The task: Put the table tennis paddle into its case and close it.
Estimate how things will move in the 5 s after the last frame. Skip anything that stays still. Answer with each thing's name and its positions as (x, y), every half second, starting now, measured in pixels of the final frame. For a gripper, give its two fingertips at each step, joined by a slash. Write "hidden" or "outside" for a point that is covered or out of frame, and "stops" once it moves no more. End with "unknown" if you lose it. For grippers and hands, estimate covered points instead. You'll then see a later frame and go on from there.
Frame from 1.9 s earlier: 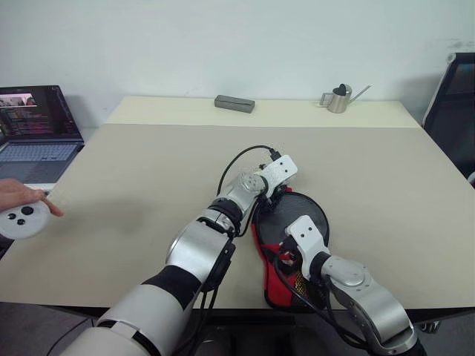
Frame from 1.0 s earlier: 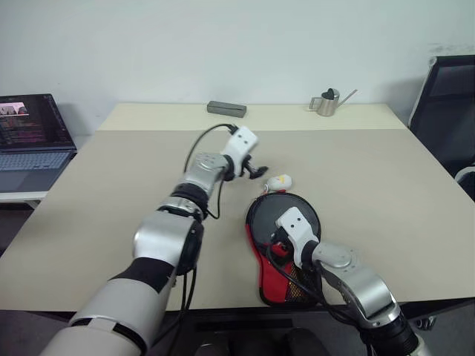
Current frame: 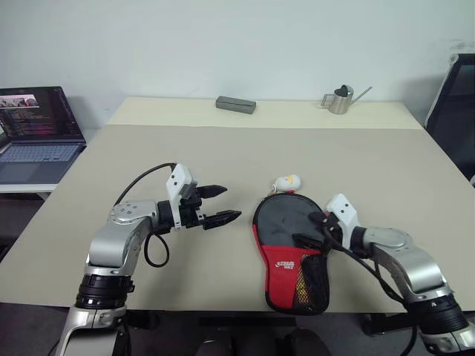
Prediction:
white plush zipper charm: (287, 183) (289, 182) (289, 182) (289, 182) (289, 183) (290, 183) (290, 183) (288, 181) (286, 179) (304, 172) (333, 176)
left gripper: (241, 213)/(227, 189) (273, 224)/(262, 195) (294, 234)/(284, 206) (304, 245)/(294, 215) (303, 243)/(294, 215) (303, 241)/(294, 212) (303, 240)/(294, 212) (302, 240)/(293, 212) (301, 240)/(292, 212) (302, 243)/(293, 214) (305, 243)/(296, 214)
right gripper: (292, 236)/(308, 215) (323, 223)/(339, 202) (333, 215)/(350, 194) (327, 212)/(344, 190) (310, 192)/(328, 173) (288, 179)/(307, 166) (278, 178)/(298, 167) (275, 187)/(295, 174) (281, 182)/(289, 176) (298, 174)/(305, 168) (328, 179)/(335, 171)

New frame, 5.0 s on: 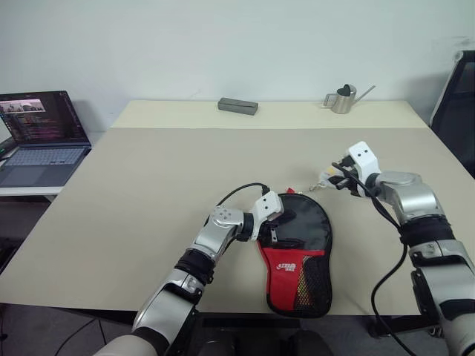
red and black paddle case: (295, 251) (299, 252) (301, 253) (302, 256) (300, 265) (299, 266) (296, 264) (290, 264) (287, 263) (284, 261) (278, 246)
white plush zipper charm: (333, 176) (350, 217) (365, 257) (370, 290) (367, 305) (371, 292) (365, 282) (359, 279) (355, 276) (351, 274) (349, 273)
left gripper: (305, 243)/(296, 214) (308, 243)/(299, 215) (311, 244)/(302, 215) (314, 245)/(304, 217) (316, 247)/(307, 218) (317, 246)/(308, 218) (313, 243)/(304, 216) (291, 242)/(284, 212) (259, 242)/(256, 211) (251, 243)/(249, 211) (251, 243)/(247, 211)
right gripper: (328, 179)/(335, 171) (346, 220)/(353, 212) (361, 264)/(368, 254) (365, 298)/(373, 285) (363, 314)/(371, 299) (364, 275)/(370, 260) (339, 233)/(355, 222) (323, 223)/(340, 216) (314, 223)/(325, 218) (310, 216)/(316, 212) (296, 194)/(302, 190)

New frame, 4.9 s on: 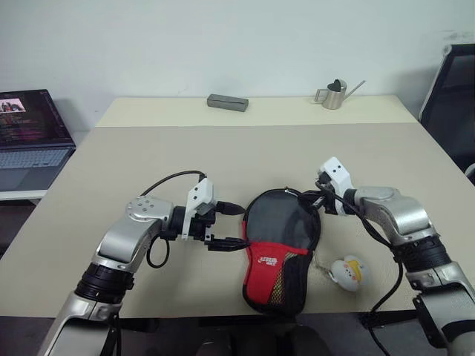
red and black paddle case: (279, 248) (275, 236) (276, 240) (278, 242) (279, 242) (279, 242) (279, 242) (279, 242) (279, 244) (279, 245) (281, 247)
white plush zipper charm: (350, 273) (349, 272) (351, 274) (353, 276) (353, 274) (353, 272) (353, 269) (352, 267) (353, 275) (353, 292) (353, 324)
left gripper: (251, 243)/(246, 211) (252, 243)/(249, 211) (260, 242)/(257, 210) (266, 239)/(264, 207) (280, 242)/(278, 211) (295, 245)/(292, 215) (294, 245)/(292, 215) (294, 246)/(291, 216) (291, 250)/(290, 219) (291, 253)/(291, 222) (293, 256)/(294, 224)
right gripper: (298, 197)/(304, 193) (289, 185)/(295, 181) (290, 178)/(303, 167) (301, 187)/(318, 169) (319, 230)/(335, 208) (338, 272)/(353, 247) (336, 276)/(349, 251) (337, 276)/(348, 256) (343, 283)/(350, 266) (345, 300)/(351, 284) (346, 331)/(352, 315)

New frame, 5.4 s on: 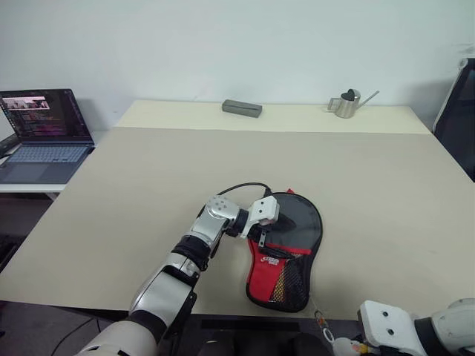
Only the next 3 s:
white plush zipper charm: (353, 349) (345, 340) (336, 323) (331, 301) (328, 298) (325, 295) (324, 294)
left gripper: (295, 257)/(296, 225) (297, 256)/(297, 225) (298, 255)/(298, 224) (300, 254)/(299, 223) (268, 239)/(260, 210) (236, 224)/(221, 196) (228, 214)/(208, 188)
right gripper: (347, 355)/(353, 340) (345, 339)/(348, 323) (344, 318)/(343, 296) (338, 286)/(336, 261) (334, 240)/(337, 221) (330, 193)/(337, 181) (334, 171)/(343, 161)

